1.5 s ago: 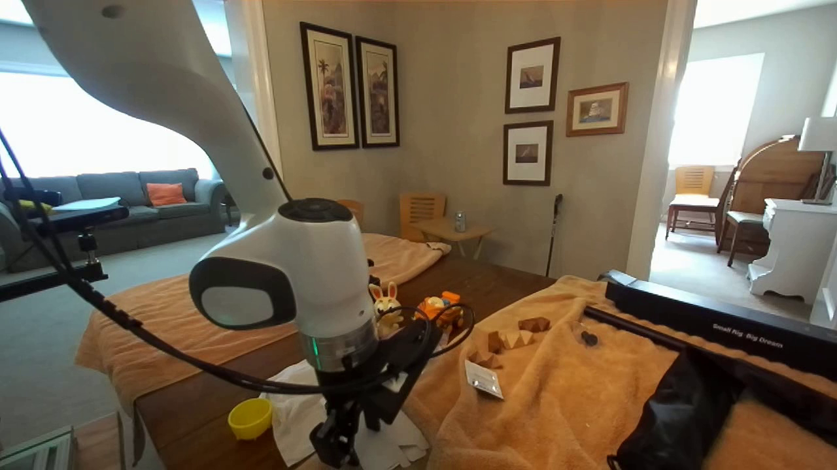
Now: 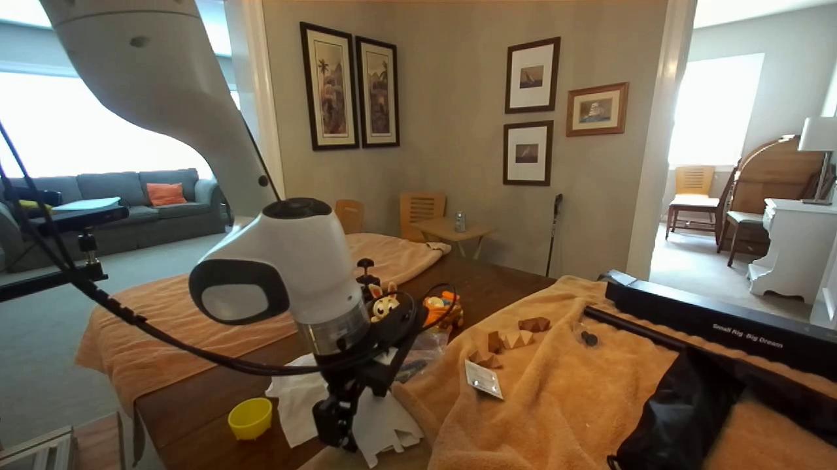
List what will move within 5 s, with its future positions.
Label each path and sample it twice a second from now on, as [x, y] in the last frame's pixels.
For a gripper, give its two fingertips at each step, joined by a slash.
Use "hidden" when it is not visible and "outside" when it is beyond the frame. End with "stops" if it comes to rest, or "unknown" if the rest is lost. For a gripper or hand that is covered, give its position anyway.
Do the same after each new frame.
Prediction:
flattened white cardboard box: [365, 418] [363, 408] [368, 399] [369, 401] [381, 397] [377, 402] [377, 403] [377, 403] [377, 403] [380, 406] [386, 406]
gripper: [378, 396]/[351, 444] [379, 386]/[352, 433] [384, 376]/[357, 423] [387, 376]/[360, 423] [386, 390]/[369, 419] [391, 376]/[363, 423] [399, 378]/[370, 427] [410, 373]/[381, 421] [410, 382]/[380, 430] [414, 392]/[383, 439] [413, 410]/[395, 437]

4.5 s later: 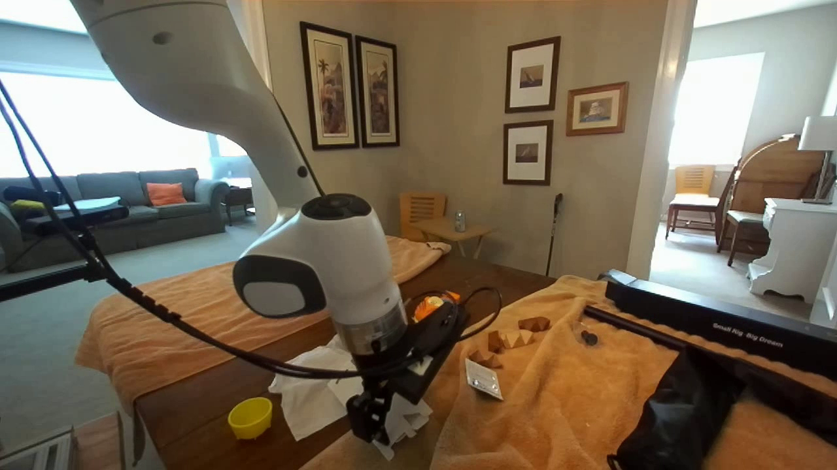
flattened white cardboard box: [379, 406] [385, 406] [383, 405] [379, 404] [374, 404] [368, 405] [366, 405] [347, 410] [334, 412] [334, 406] [343, 391]
crumpled white wrapper: [323, 388] [324, 388] [324, 387] [323, 387] [320, 386] [316, 386] [315, 386] [308, 385] stops
gripper: [414, 391]/[383, 438] [413, 410]/[395, 438] [424, 389]/[396, 431] [424, 386]/[389, 426] [412, 395]/[373, 425] [404, 396]/[381, 412] [404, 389]/[364, 417] [378, 406]/[340, 433] [369, 417]/[337, 440] [362, 424]/[346, 434] [367, 403]/[364, 405]

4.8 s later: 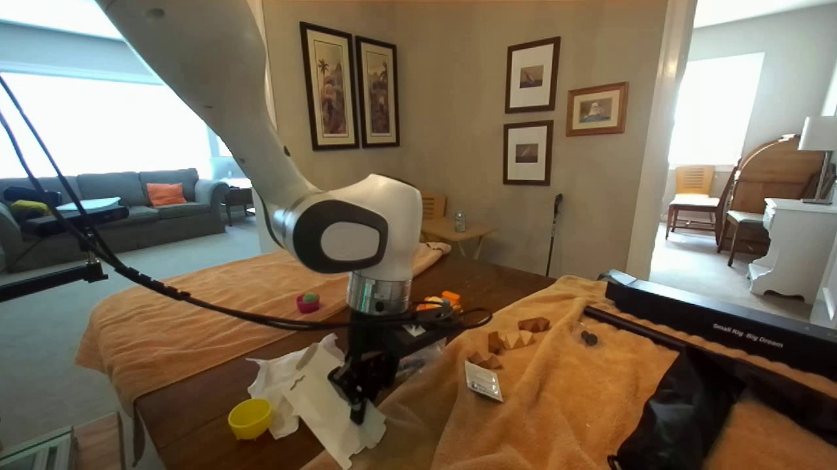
flattened white cardboard box: [335, 402] [352, 378] [354, 368] [354, 371] [354, 372] [353, 373] [350, 377] [336, 392] [333, 398] stops
gripper: [361, 419]/[357, 422] [377, 380]/[375, 382] [379, 367]/[377, 369] [378, 368]/[376, 371] [379, 378]/[377, 381] [378, 379]/[376, 382] [377, 380]/[374, 383] [362, 399]/[344, 418] [361, 396]/[324, 433] [359, 402]/[327, 434] [356, 408]/[339, 425]

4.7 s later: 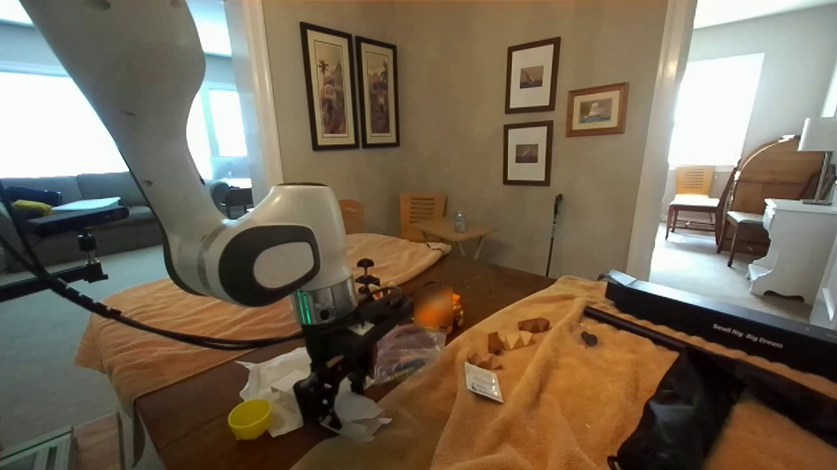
gripper: [358, 404]/[335, 428] [353, 412]/[345, 420] [359, 403]/[336, 426] [360, 400]/[333, 428] [354, 392]/[316, 426] [339, 356]/[294, 380] [354, 327]/[307, 348] [372, 315]/[323, 335] [370, 313]/[320, 323] [361, 314]/[311, 319] [365, 314]/[321, 310]

